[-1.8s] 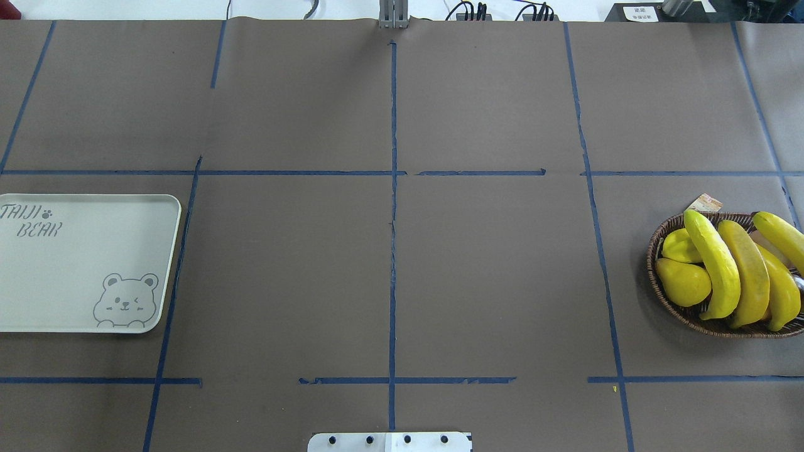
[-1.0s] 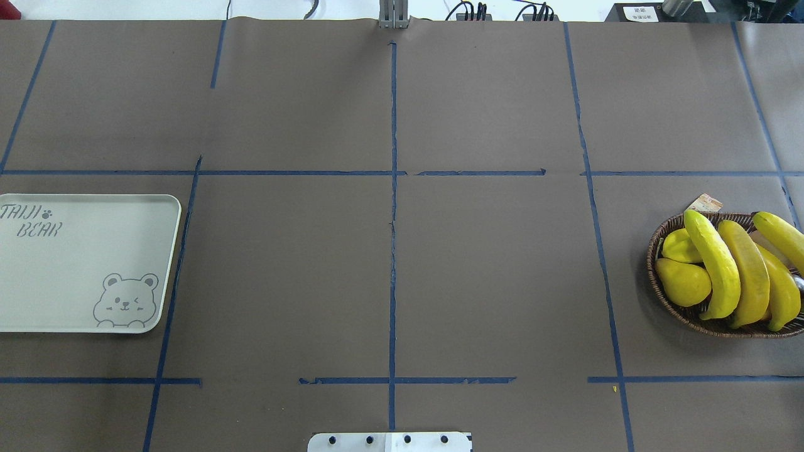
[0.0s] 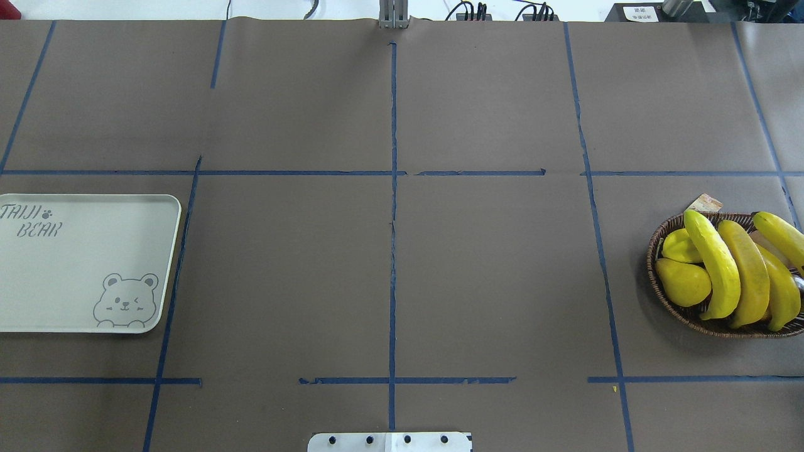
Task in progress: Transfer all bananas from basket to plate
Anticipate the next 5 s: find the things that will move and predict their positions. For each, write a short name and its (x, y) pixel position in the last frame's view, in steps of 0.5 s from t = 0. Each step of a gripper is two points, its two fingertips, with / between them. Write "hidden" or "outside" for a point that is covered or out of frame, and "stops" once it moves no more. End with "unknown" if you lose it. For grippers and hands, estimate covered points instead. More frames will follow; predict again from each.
yellow banana: (783, 242) (783, 242) (786, 238) (794, 214) (799, 179) (794, 152) (696, 137) (562, 164) (455, 191) (407, 191) (359, 191)
robot's left gripper: outside outside outside outside outside outside outside (33, 135)/(76, 134) (157, 134)/(200, 126) (220, 133)/(265, 113) (271, 145)/(318, 120)
robot's right gripper: outside (801, 289)/outside (801, 287)/outside outside outside (796, 184)/outside (666, 169)/(686, 168) (532, 192)/(553, 192) (435, 232)/(458, 230) (374, 230)/(397, 231) (344, 225)/(367, 227)

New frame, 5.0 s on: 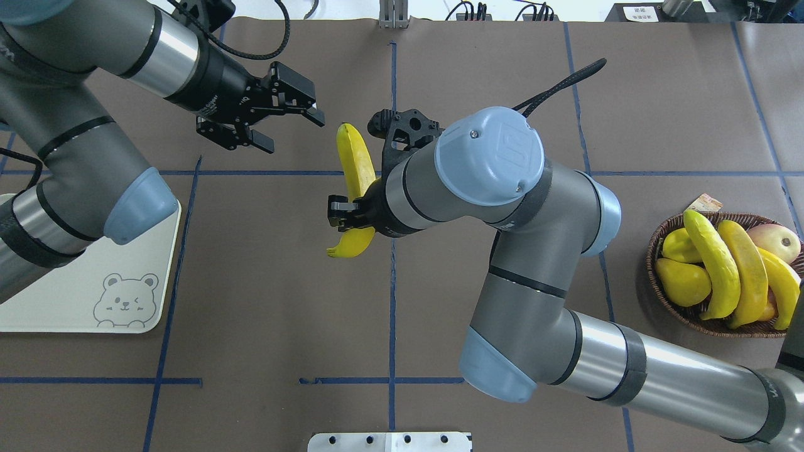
yellow banana: (357, 191) (342, 194) (331, 196) (330, 197) (326, 197) (315, 196) (301, 192) (198, 163) (69, 192) (35, 216) (10, 241)
robot's left gripper: (274, 146)/(320, 121) (304, 154)/(350, 127) (320, 161)/(353, 141) (325, 162)/(351, 146) (327, 162)/(345, 152) (324, 163)/(342, 152) (290, 154)/(307, 144) (186, 126)/(201, 115) (59, 151)/(75, 141) outside/(13, 201) outside/(3, 210)
robot's right gripper: (343, 225)/(366, 227) (321, 229)/(345, 232) (316, 228)/(340, 231) (316, 228)/(340, 231) (311, 226)/(345, 230) (300, 222)/(359, 230) (312, 225)/(371, 233) (362, 227)/(419, 236) (429, 203)/(485, 209) (475, 197)/(531, 198) (477, 199)/(534, 200)

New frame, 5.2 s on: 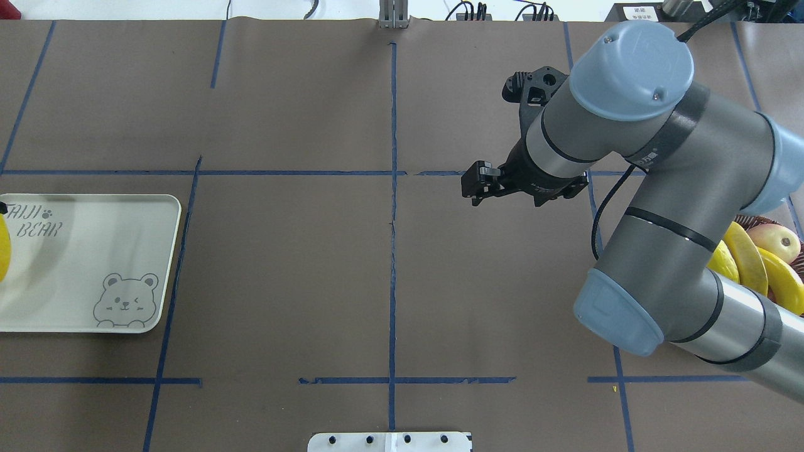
curved yellow banana: (783, 285) (783, 285) (783, 285) (783, 285) (783, 285) (783, 285) (782, 285) (779, 282) (775, 279) (766, 275) (763, 271)
thick yellow banana: (749, 272) (749, 272) (749, 272) (749, 272) (749, 272) (749, 272) (749, 272) (750, 271) (751, 269) (747, 263) (743, 256)
robot's left gripper: outside/(3, 210) outside/(6, 203) outside/(19, 180) outside/(43, 149) (6, 160)/(51, 148) (9, 162)/(54, 151) stops
robot's right gripper: (476, 201)/(533, 201) (474, 204)/(530, 204) (477, 203)/(534, 203) (554, 218)/(610, 210) (656, 241)/(711, 224) (722, 266)/(774, 247) (753, 280)/(796, 264) (769, 290)/outside (776, 296)/outside (772, 290)/outside (765, 282)/(793, 274)

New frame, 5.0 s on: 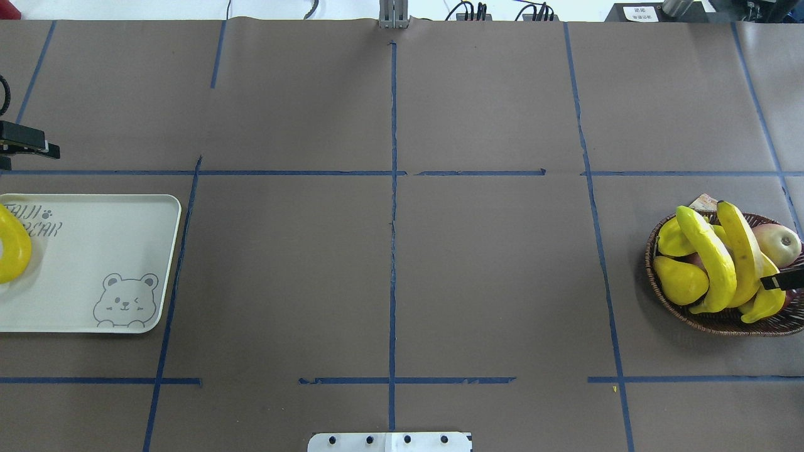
curved yellow banana: (763, 271) (764, 271) (764, 271) (766, 275) (769, 279) (771, 272) (774, 264) (773, 252) (774, 237) (778, 222) (781, 190)
robot's right gripper: (765, 282)/(792, 274) (763, 284)/(787, 277) (765, 287)/(790, 282) (775, 301)/(802, 299) (764, 304)/(790, 303) (765, 301)/(785, 300) (778, 286)/(798, 286) (788, 263)/outside outside outside outside

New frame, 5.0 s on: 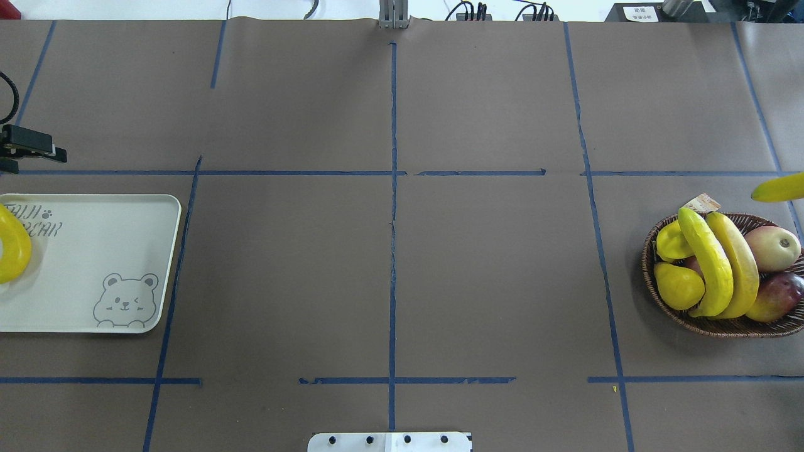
curved yellow banana: (781, 188) (762, 151) (688, 120) (571, 111) (473, 116) (432, 127) (405, 139) (389, 145) (382, 148) (378, 151) (363, 151)
robot's left gripper: (18, 168)/(63, 158) (28, 166)/(72, 157) (89, 152)/(130, 133) (177, 156)/(216, 128) (271, 155)/(299, 106) (305, 151)/(328, 97) (343, 151)/(364, 94) (359, 155)/(379, 99) (366, 171)/(387, 116) (374, 164)/(385, 133) (372, 156)/(381, 131)
robot's right gripper: outside outside (706, 110)/(722, 116) (567, 101)/(586, 110) (483, 108)/(504, 118) (438, 122)/(459, 132) (411, 138)/(433, 146) (398, 143)/(421, 152) (390, 143)/(413, 151) (386, 143)/(409, 151) (374, 138)/(424, 156)

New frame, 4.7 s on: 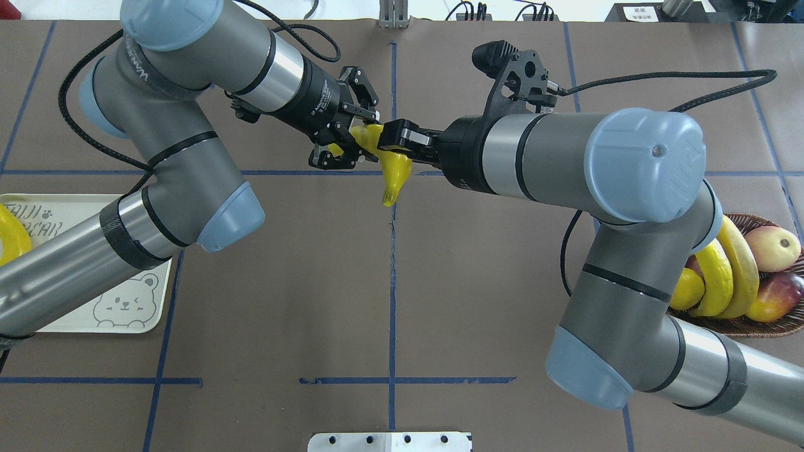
curved yellow banana: (376, 152) (350, 150) (303, 145) (214, 143) (138, 166) (86, 188) (56, 210) (36, 226) (52, 227) (70, 227) (70, 227)
robot's left gripper: (374, 158)/(383, 133) (366, 157)/(375, 132) (301, 153)/(310, 132) (211, 135)/(222, 116) (137, 149)/(151, 132) (62, 188)/(81, 176) (27, 203)/(47, 192) (37, 210)/(54, 198) (38, 219)/(71, 197) (45, 210)/(88, 186) (118, 185)/(159, 164)
robot's right gripper: (382, 142)/(413, 153) (373, 139)/(426, 158) (396, 141)/(450, 160) (448, 142)/(503, 156) (511, 166)/(570, 169) (576, 184)/(635, 178) (606, 190)/(663, 180) (606, 190)/(663, 180) (610, 192)/(667, 182) (623, 202)/(681, 191) (660, 227)/(715, 217)

